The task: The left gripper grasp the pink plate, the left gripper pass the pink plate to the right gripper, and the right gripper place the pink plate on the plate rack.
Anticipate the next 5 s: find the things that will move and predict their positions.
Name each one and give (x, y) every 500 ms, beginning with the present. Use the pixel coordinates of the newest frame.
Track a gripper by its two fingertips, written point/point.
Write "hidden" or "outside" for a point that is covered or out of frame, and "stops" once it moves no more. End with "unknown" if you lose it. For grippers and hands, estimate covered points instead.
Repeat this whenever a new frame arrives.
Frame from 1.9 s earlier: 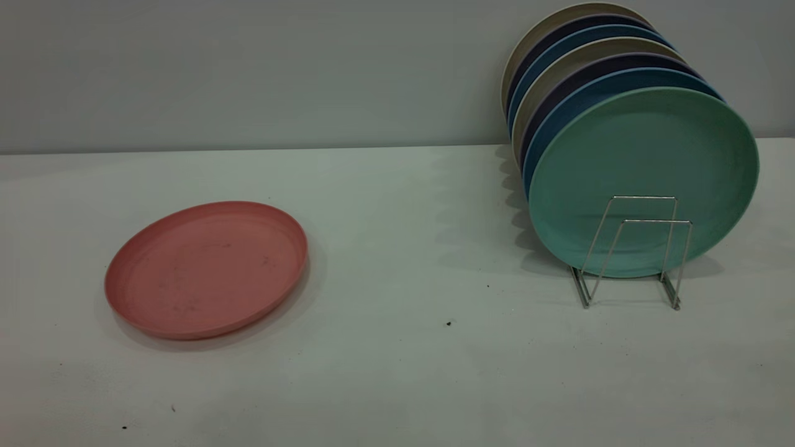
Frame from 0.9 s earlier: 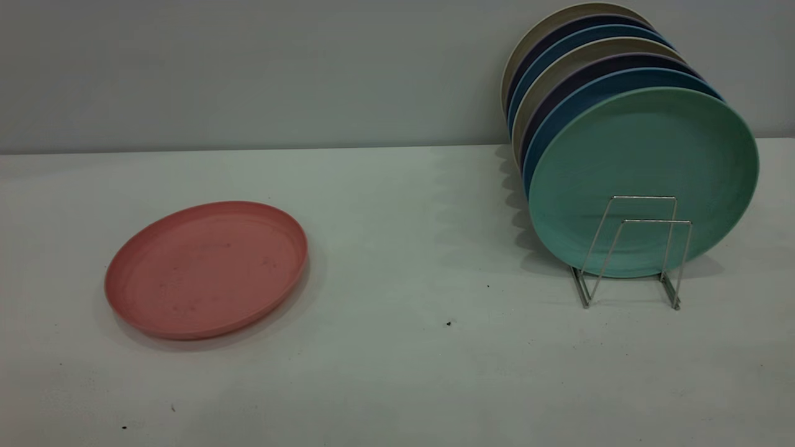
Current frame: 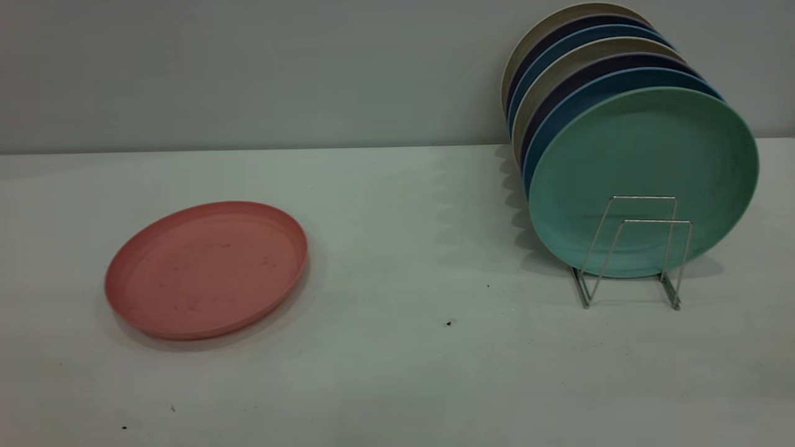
pink plate: (206, 269) (206, 269) (206, 269) (206, 269) (206, 269) (206, 269) (211, 271) (229, 280) (253, 256) (341, 230) (427, 218)
robot's left gripper: outside outside (88, 273)/(133, 251) (44, 276)/(85, 249) (75, 312)/(112, 285) (99, 313)/(132, 285) (121, 323)/(147, 300) (139, 313)/(140, 312) (160, 277)/(161, 277) (240, 243)/(241, 243) (337, 226)/(338, 225)
robot's right gripper: outside outside outside outside outside outside outside outside (686, 85)/(715, 111) (575, 155)/(603, 175) (529, 186)/(558, 203)

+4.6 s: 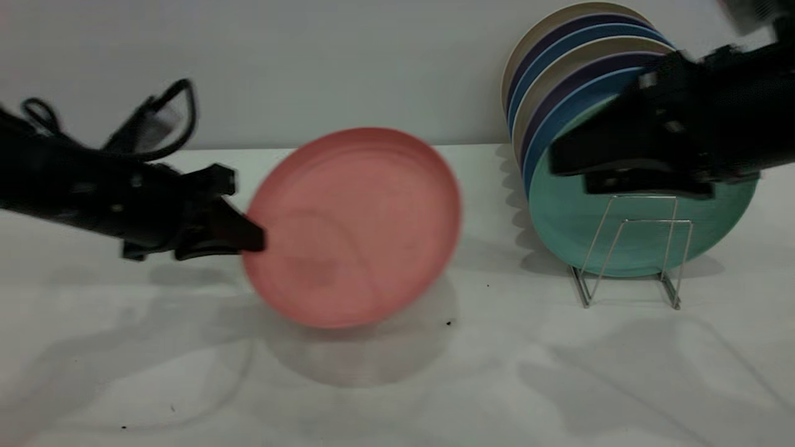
pink plate: (352, 227) (438, 216) (502, 215) (558, 211) (615, 208) (665, 193) (694, 131) (697, 103) (669, 131) (662, 158) (657, 204)
robot's left gripper: (256, 242)/(257, 241) (343, 226)/(343, 225) (387, 230)/(388, 229) (401, 218)/(402, 218) (394, 192)/(400, 183) (263, 199)/(282, 171) (257, 214)/(277, 187) (256, 215)/(276, 189) stops
robot's right gripper: (560, 158)/(589, 178) (530, 190)/(558, 207) (539, 199)/(566, 213) (534, 193)/(553, 204) (581, 186)/(588, 190) (708, 174)/(709, 165) (753, 109)/(752, 96) (716, 54)/(716, 42) (693, 90)/(692, 78) (678, 118)/(677, 103) (673, 130)/(672, 97)

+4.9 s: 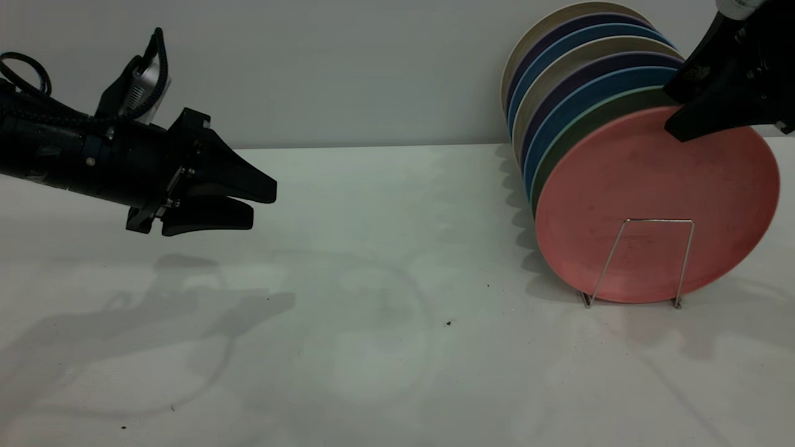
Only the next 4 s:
robot's left gripper: (252, 218)/(273, 192) (128, 197)/(164, 183) outside outside outside outside outside outside outside
robot's right gripper: (675, 131)/(672, 98) (735, 47)/(767, 62) outside outside outside outside outside outside outside

